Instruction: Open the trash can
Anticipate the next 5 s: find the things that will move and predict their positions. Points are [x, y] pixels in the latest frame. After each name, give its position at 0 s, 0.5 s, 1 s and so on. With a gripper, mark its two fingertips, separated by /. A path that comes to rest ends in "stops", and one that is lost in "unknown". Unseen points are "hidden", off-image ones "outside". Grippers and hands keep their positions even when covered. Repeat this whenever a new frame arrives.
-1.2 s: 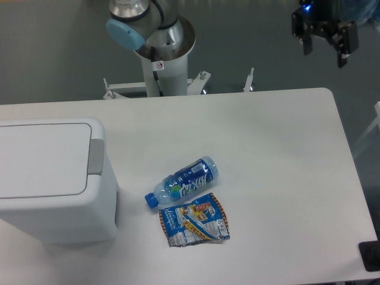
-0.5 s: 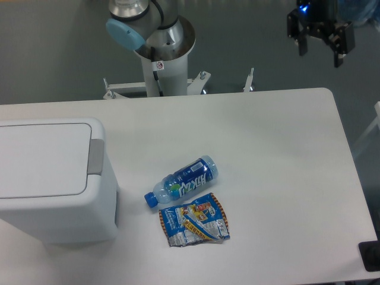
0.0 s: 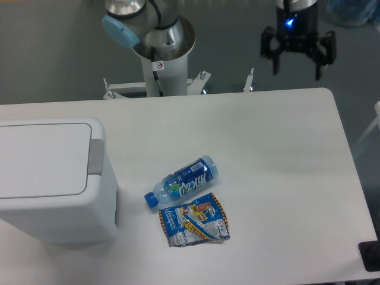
white trash can lid: [43, 160] [43, 160] [43, 160] [43, 160] [43, 160] [43, 160] [43, 160] [43, 160] [43, 160] [21, 134] hidden
gripper: [320, 74]/[282, 69] [274, 100]/[232, 99] [237, 109]/[195, 109] [189, 140]/[144, 136] [154, 165]/[108, 158] [144, 169]/[99, 160] [141, 171]/[96, 163] [141, 172]/[97, 163] [141, 172]/[97, 163] [142, 172]/[98, 164] [141, 169]/[96, 161]

